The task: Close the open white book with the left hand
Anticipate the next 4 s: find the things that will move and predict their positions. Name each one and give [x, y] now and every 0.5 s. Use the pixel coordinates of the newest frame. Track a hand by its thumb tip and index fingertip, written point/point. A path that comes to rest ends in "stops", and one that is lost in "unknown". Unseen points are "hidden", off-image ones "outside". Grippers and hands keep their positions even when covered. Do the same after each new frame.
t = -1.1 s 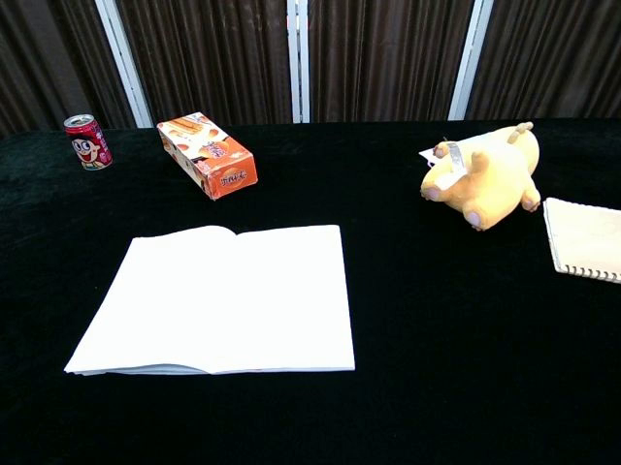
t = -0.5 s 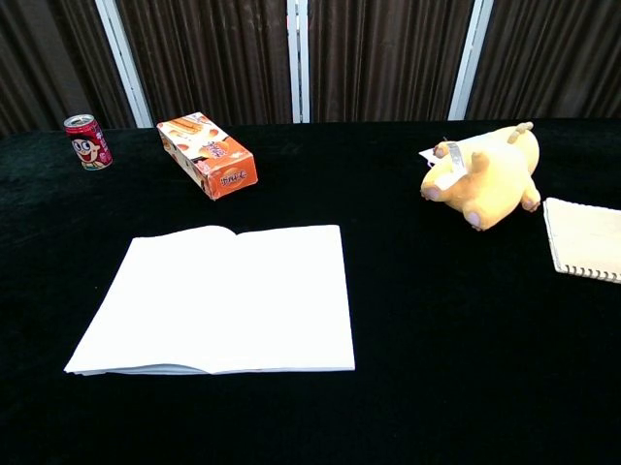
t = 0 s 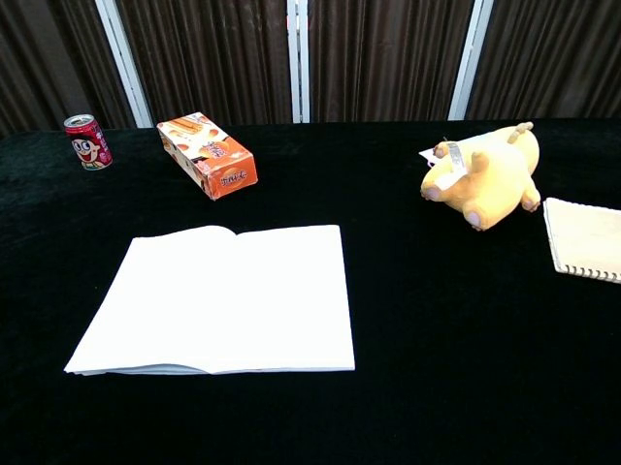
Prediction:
white book: [222, 300] [222, 300] [222, 300] [222, 300] [222, 300] [220, 296] [223, 288] [233, 283] [255, 284]
left robot hand: outside [1, 357]/[85, 239] [62, 394]/[145, 276] [88, 381]/[161, 267] [106, 377]/[176, 272] [118, 356]/[182, 264] [127, 329]/[194, 238] [138, 291]/[204, 190] [175, 248]/[237, 147]

